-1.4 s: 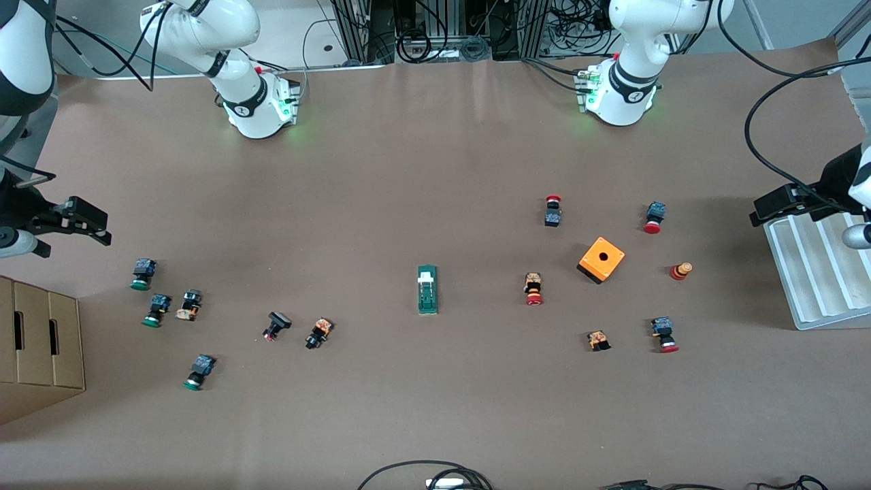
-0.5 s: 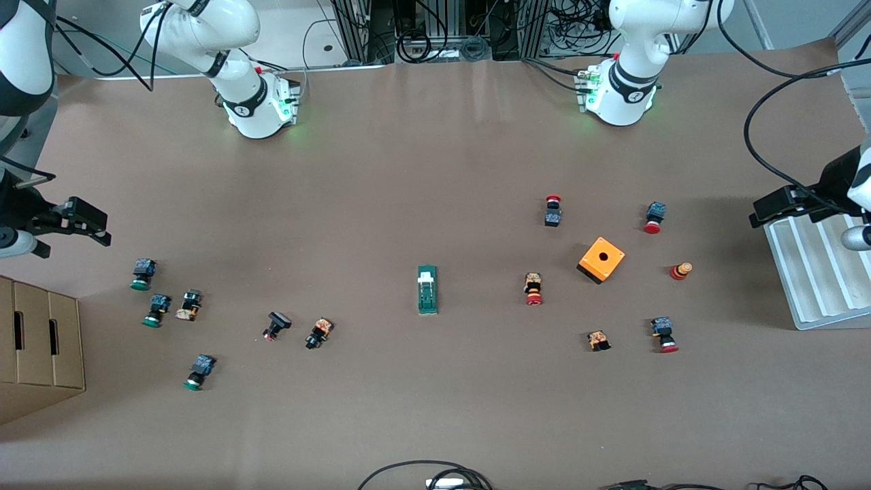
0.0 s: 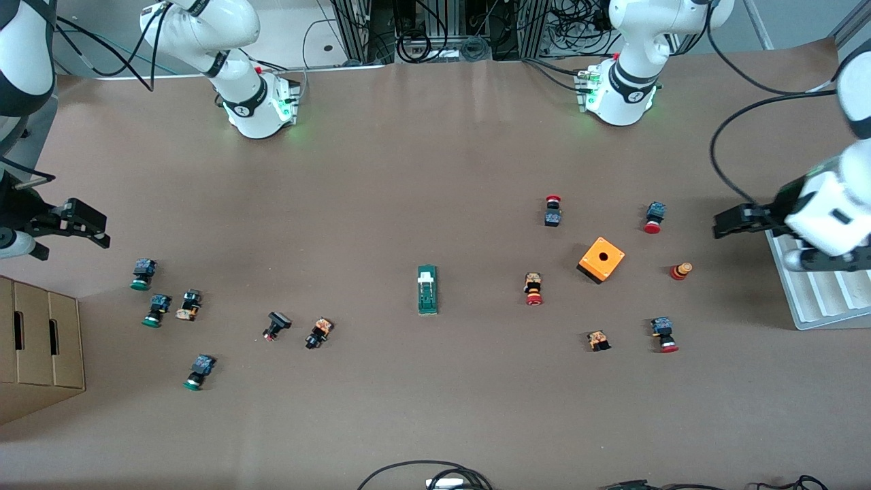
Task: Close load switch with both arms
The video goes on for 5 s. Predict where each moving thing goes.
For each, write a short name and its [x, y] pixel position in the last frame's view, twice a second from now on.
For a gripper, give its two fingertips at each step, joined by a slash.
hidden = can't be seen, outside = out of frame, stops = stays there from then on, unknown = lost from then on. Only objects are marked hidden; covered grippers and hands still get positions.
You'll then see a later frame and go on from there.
robot's left gripper: [720, 233]/[772, 230] [692, 240]/[745, 242] [651, 233]/[707, 241] [598, 223]/[656, 226] [516, 216]/[572, 213] [454, 206]/[506, 199] [416, 217]/[463, 207] [398, 229]/[441, 220] [395, 245]/[434, 238] [401, 259]/[438, 252] [407, 265]/[443, 260]
robot's right gripper: [51, 255]/[107, 244] [53, 263]/[108, 253] [54, 264]/[109, 253] [54, 264]/[109, 253] [54, 264]/[109, 253] [54, 264]/[109, 253] [50, 265]/[105, 255] [50, 266]/[105, 257] [73, 271]/[124, 260] [127, 275]/[171, 271] [227, 275]/[265, 286]

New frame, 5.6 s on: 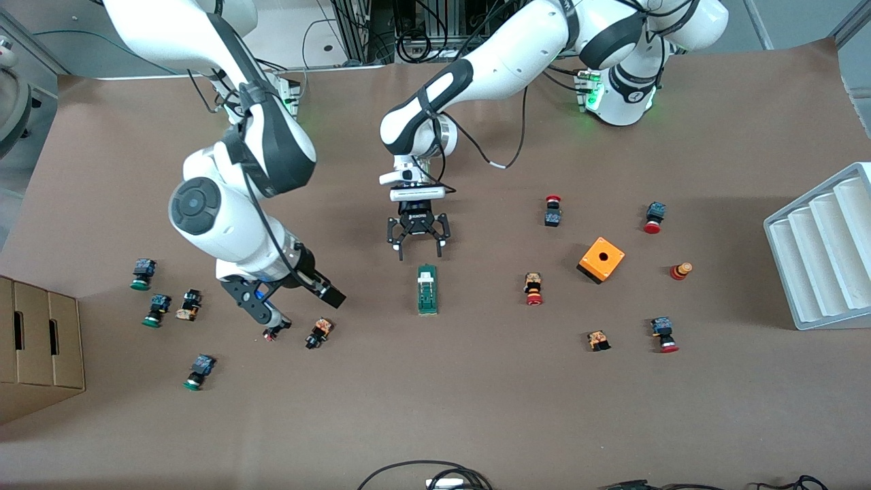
robot's left gripper: [403, 262]/[438, 258] [406, 264]/[441, 261] [408, 266]/[442, 263] [410, 269]/[444, 265] [408, 270]/[443, 266] [410, 272]/[444, 268] [410, 274]/[441, 271] [414, 277]/[438, 274] stops
robot's right gripper: [313, 276]/[341, 301] [345, 279]/[367, 309] [382, 284]/[402, 315] [393, 283]/[409, 314] [392, 292]/[407, 324] [395, 290]/[407, 324] [396, 290]/[407, 324] [403, 284]/[412, 319] [409, 277]/[415, 312] [409, 274]/[411, 310] [415, 269]/[417, 305]

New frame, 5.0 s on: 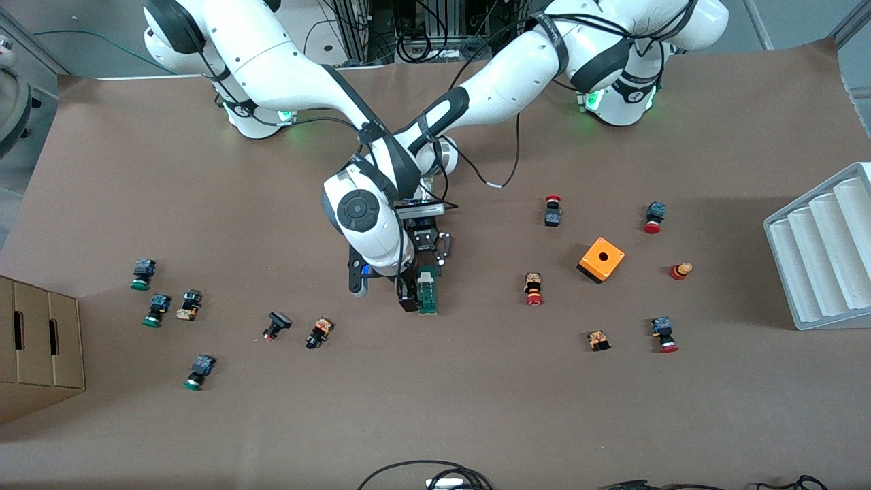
robot's right gripper: [415, 269]/[417, 305] [416, 270]/[417, 305] [417, 269]/[419, 304] [418, 270]/[419, 305] [422, 268]/[424, 301] [429, 267]/[431, 297] stops

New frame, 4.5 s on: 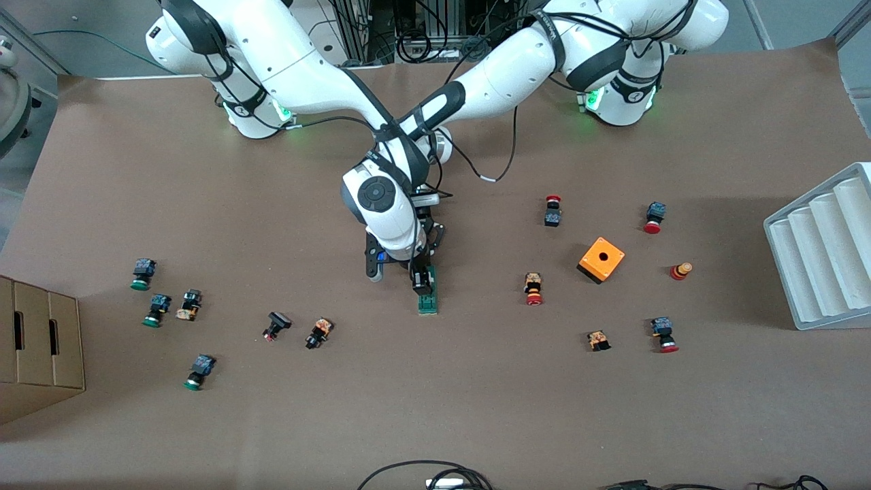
white load switch lever: hidden hidden [426, 278] [426, 278] [426, 278] [426, 278] [426, 278] [426, 282] [426, 286] [427, 292] [427, 298]
robot's right gripper: [428, 267]/[429, 291] [429, 272]/[430, 292] [425, 271]/[427, 291] [425, 274]/[427, 291] [424, 275]/[426, 290] [425, 275]/[426, 289] [426, 276]/[426, 290] [426, 282]/[426, 297] [427, 286]/[427, 297] [429, 289]/[428, 299] [430, 296]/[430, 305]

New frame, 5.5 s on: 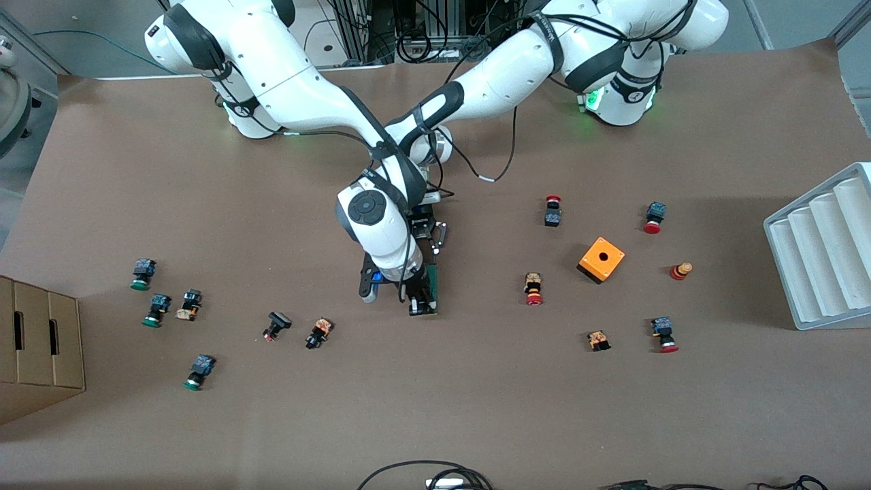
robot's left gripper: [418, 268]/[434, 265] [418, 267]/[434, 265] [418, 267]/[433, 264] [419, 266]/[433, 264] [419, 266]/[432, 264] [419, 267]/[433, 264] [411, 267]/[439, 262] [398, 260]/[434, 253] [384, 242]/[423, 235] [378, 217]/[420, 210] [389, 220]/[436, 215]
robot's right gripper: [430, 303]/[430, 313] [430, 306]/[430, 316] [430, 307]/[430, 316] [422, 310]/[421, 327] [371, 294]/[378, 332] [274, 277]/[294, 310] [139, 251]/[174, 263] [80, 243]/[120, 245] [84, 235]/[127, 235] [90, 237]/[139, 234] [90, 241]/[140, 236]

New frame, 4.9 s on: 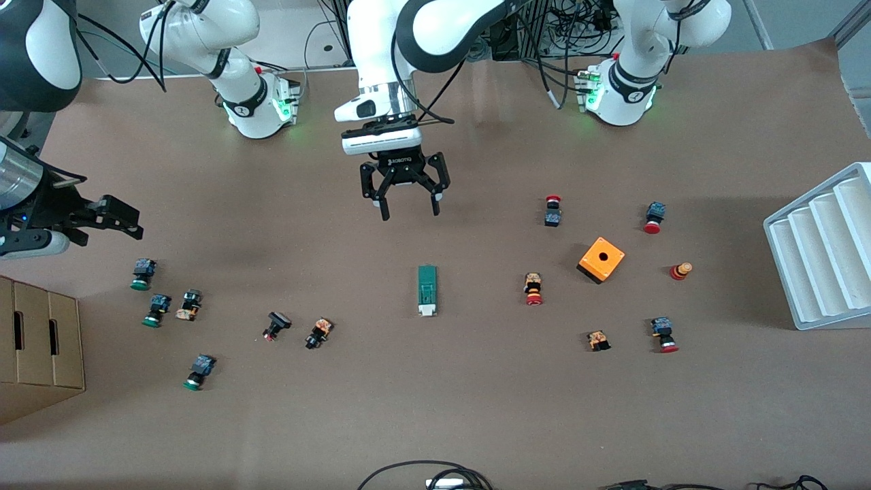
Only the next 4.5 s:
robot's left gripper: [388, 221]/[435, 216] [387, 220]/[434, 216] [400, 221]/[450, 219] [422, 207]/[477, 207] [476, 224]/[536, 229] [492, 234]/[553, 239] [522, 248]/[580, 250] [542, 246]/[599, 247] [614, 258]/[668, 254] [724, 249]/[777, 240]
robot's right gripper: [90, 241]/[140, 235] [87, 249]/[137, 244] [91, 254]/[141, 248] [93, 254]/[143, 249] [95, 254]/[144, 248] [105, 252]/[155, 244] stops

